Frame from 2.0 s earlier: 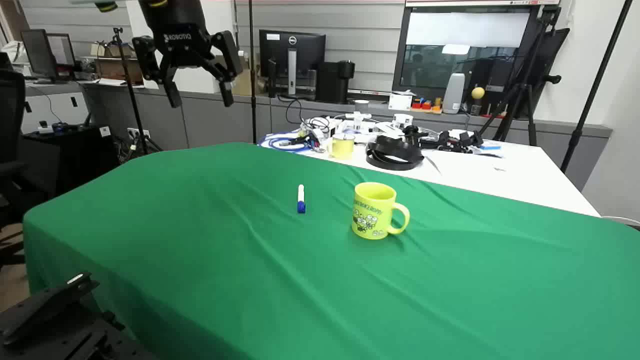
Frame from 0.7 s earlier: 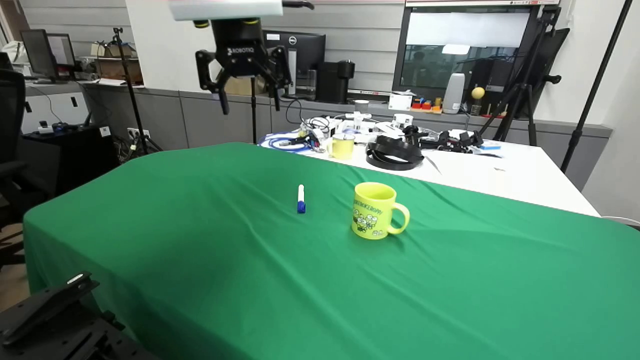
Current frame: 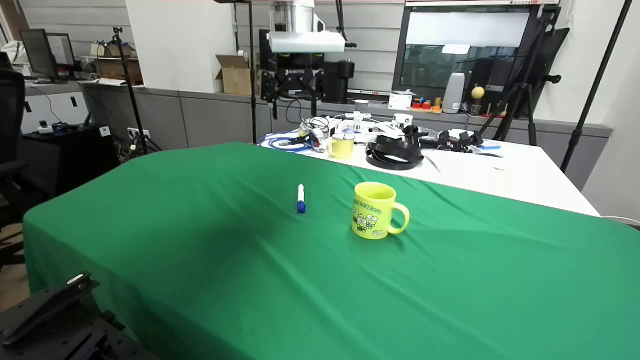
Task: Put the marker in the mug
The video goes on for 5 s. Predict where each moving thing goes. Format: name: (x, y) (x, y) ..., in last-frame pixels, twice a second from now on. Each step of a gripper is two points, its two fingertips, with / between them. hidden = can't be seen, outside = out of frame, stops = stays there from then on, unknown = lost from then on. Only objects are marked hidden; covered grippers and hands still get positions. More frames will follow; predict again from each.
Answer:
gripper: (312, 115)/(277, 117) (314, 123)/(281, 125) (317, 137)/(284, 138) (316, 137)/(284, 138) (317, 153)/(286, 154) (319, 167)/(288, 167) (321, 174)/(289, 174) (319, 179)/(287, 178) (316, 185)/(284, 184) (312, 191)/(285, 191) (303, 196)/(293, 196)

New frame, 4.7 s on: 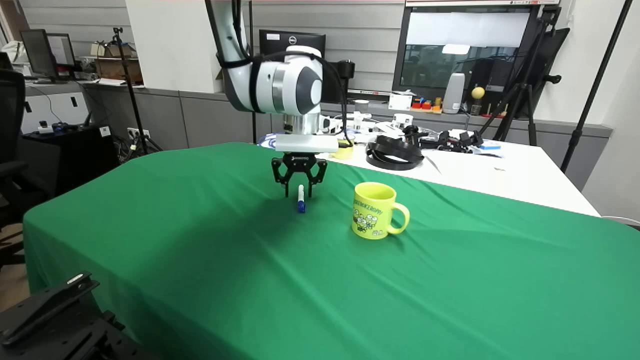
white marker with blue cap: (301, 199) (298, 198) (302, 189) (311, 175) (334, 160) (355, 149) (381, 130) (397, 129) (403, 142) (401, 156) (398, 174)
gripper: (309, 194)/(288, 194) (301, 196)/(295, 196) (299, 191)/(293, 191) (312, 173)/(306, 173) (334, 156)/(328, 157) (356, 150)/(350, 153) (381, 134)/(375, 137) (397, 134)/(391, 137) (403, 150)/(397, 153) (400, 164)/(394, 166) (398, 181)/(392, 183)

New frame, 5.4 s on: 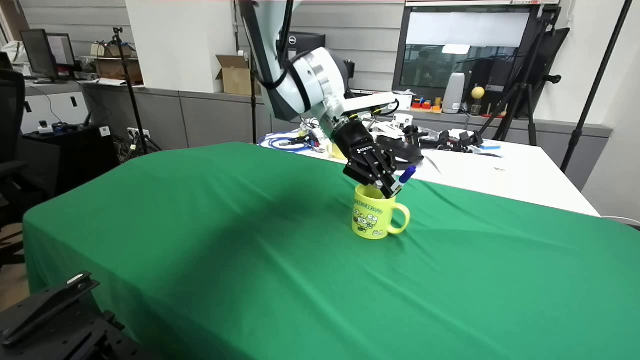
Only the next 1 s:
white marker with blue cap: (395, 189) (379, 201) (375, 200)
gripper: (396, 193)/(390, 195) (400, 170)/(380, 180) (405, 134)/(376, 148)

